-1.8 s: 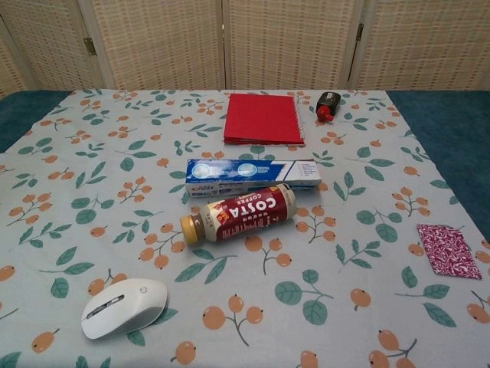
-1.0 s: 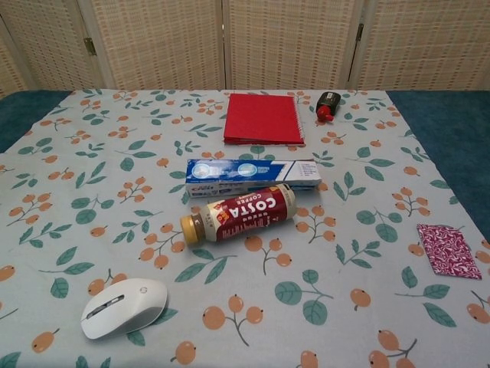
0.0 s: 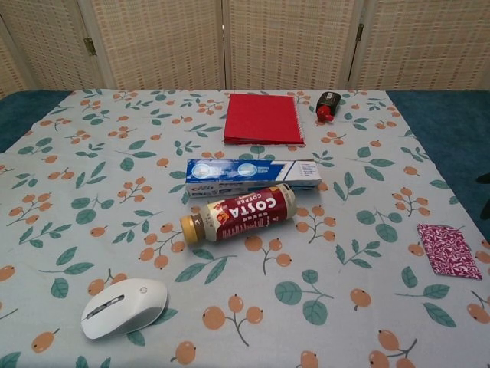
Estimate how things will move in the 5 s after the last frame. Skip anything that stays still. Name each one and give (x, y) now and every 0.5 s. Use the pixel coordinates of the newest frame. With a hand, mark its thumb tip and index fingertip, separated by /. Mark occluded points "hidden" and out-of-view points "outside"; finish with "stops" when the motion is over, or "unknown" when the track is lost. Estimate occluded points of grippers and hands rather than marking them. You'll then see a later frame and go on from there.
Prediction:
right robot hand: (488, 244)/(482, 218) (481, 269)/(467, 245) (469, 278)/(454, 255) (458, 281)/(444, 259) (467, 287)/(452, 264) (458, 271)/(446, 251) (453, 246)/(443, 228) (456, 256)/(437, 216) (457, 266)/(433, 209) (454, 271)/(431, 210) (451, 267)/(428, 209)

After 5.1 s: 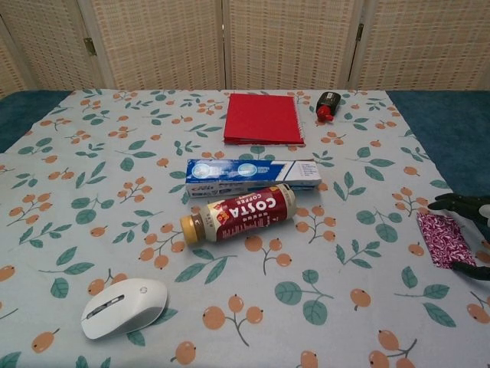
pink patterned playing card: (446, 241) (437, 226) (432, 209) (430, 196) (429, 188) (429, 188) (429, 188) (429, 187) (451, 188) (460, 189) (470, 189)
pink patterned playing card: (447, 243) (443, 233) stops
right robot hand: (450, 265)/(428, 207) (443, 245)/(424, 191) (433, 226)/(418, 176) (433, 212)/(422, 164) (434, 203)/(424, 156) (438, 207)/(429, 169) (434, 213)/(428, 191) (422, 212)/(417, 189) (453, 213)/(448, 190) (458, 215)/(453, 192) (465, 218)/(460, 195)

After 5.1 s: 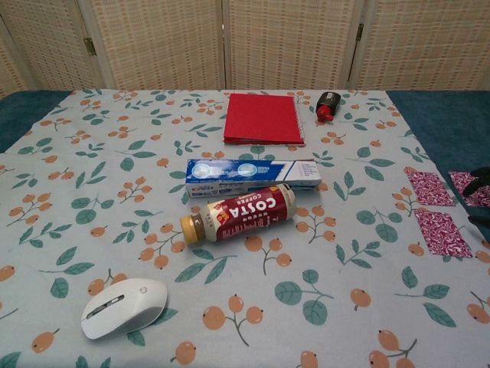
pink patterned playing card: (443, 233) (443, 233) (443, 233) (443, 233) (443, 233) (443, 233) (443, 233) (451, 232) (472, 218) (488, 187) (488, 188)
right robot hand: (469, 219)/(464, 195) (473, 215)/(462, 190) (469, 248)/(449, 202) (460, 251)/(440, 205) (453, 254)/(434, 207) (449, 257)/(431, 210) (449, 256)/(431, 209) (455, 254)/(437, 209) (465, 236)/(452, 202) outside outside

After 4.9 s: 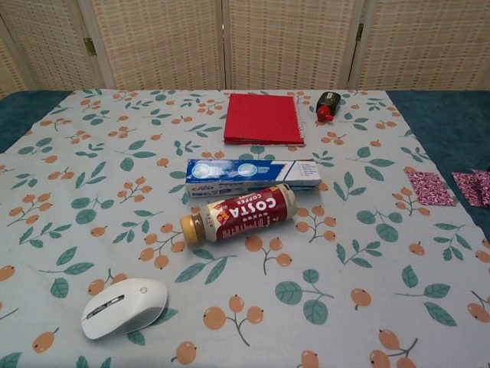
pink patterned playing card: (488, 189) (478, 187) (478, 188) (478, 189) (478, 189) (478, 189) (478, 189) (478, 189) (478, 189) (478, 189) hidden
pink patterned playing card: (430, 188) (430, 188) (430, 188) (430, 188) (430, 188) (430, 188) (441, 182) (475, 175) (477, 179) (478, 180) (478, 189)
right robot hand: outside (487, 204)/(471, 165) (471, 205)/(452, 164) (446, 202)/(429, 163) (436, 207)/(421, 169) (436, 207)/(422, 171) (451, 195)/(440, 169) (483, 189)/(476, 164) (488, 192)/(479, 167) (487, 199)/(472, 163) (485, 202)/(469, 157)

